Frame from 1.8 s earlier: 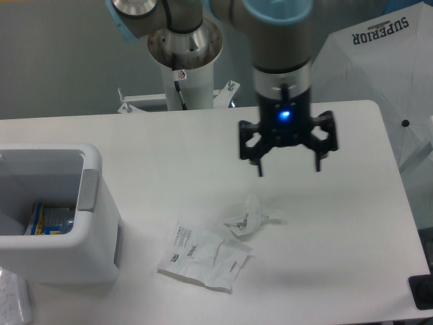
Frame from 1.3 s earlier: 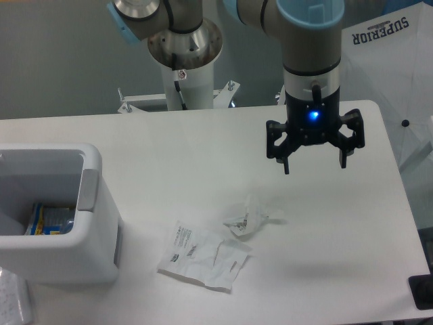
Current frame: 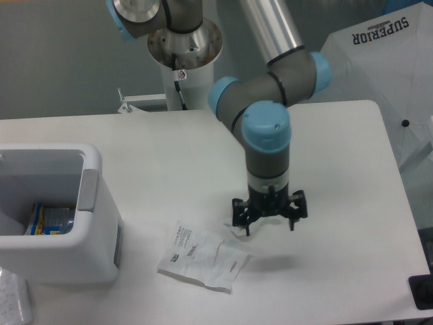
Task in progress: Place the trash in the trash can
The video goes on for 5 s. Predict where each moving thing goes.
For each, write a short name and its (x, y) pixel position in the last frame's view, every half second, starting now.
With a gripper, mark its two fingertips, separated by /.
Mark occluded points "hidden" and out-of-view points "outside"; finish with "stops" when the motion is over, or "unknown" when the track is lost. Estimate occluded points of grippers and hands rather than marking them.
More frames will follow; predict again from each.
flat white plastic packet: (204, 257) (204, 257) (204, 257) (204, 257) (202, 258) (202, 258) (202, 258) (209, 264) (211, 270) (212, 276) (133, 238)
gripper: (292, 226)/(252, 232) (256, 236)/(220, 249) (249, 233)/(216, 250) (244, 243)/(212, 260) (244, 245)/(212, 262) (239, 251)/(212, 265) (235, 260)/(222, 266) (227, 265)/(227, 265) (238, 288)/(238, 288) (223, 284)/(223, 284) (147, 212)/(147, 212)

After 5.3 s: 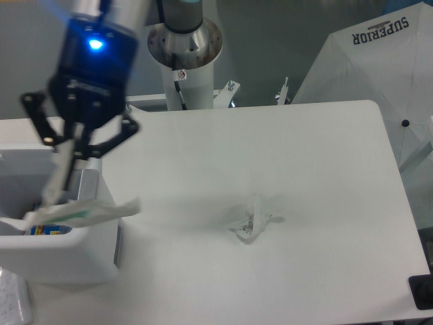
flat white plastic packet: (66, 204) (23, 194) (20, 190) (31, 210) (53, 223) stops
gripper: (69, 184)/(69, 184) outside outside (16, 196)/outside (83, 192)/(23, 177) (226, 178)/(175, 188) (281, 184)/(239, 194) (294, 203)/(256, 208) (292, 211)/(254, 214) (282, 213)/(248, 215) (262, 213)/(262, 213)

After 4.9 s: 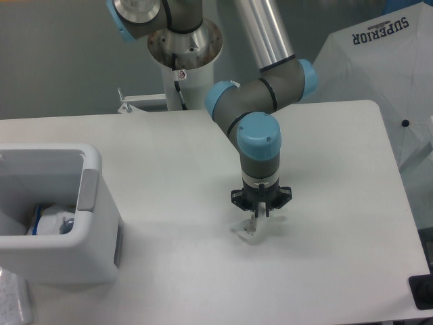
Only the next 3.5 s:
crumpled white wrapper: (254, 223) (257, 232) (269, 271) (181, 234) (77, 191) (41, 188) (33, 199) (28, 207)
gripper: (265, 214)/(261, 214) (264, 216)/(264, 216) (279, 256)/(279, 256) (194, 215)/(194, 215) (85, 176)/(85, 176) (51, 180)/(51, 180) (45, 188)/(45, 188) (65, 195)/(15, 173)

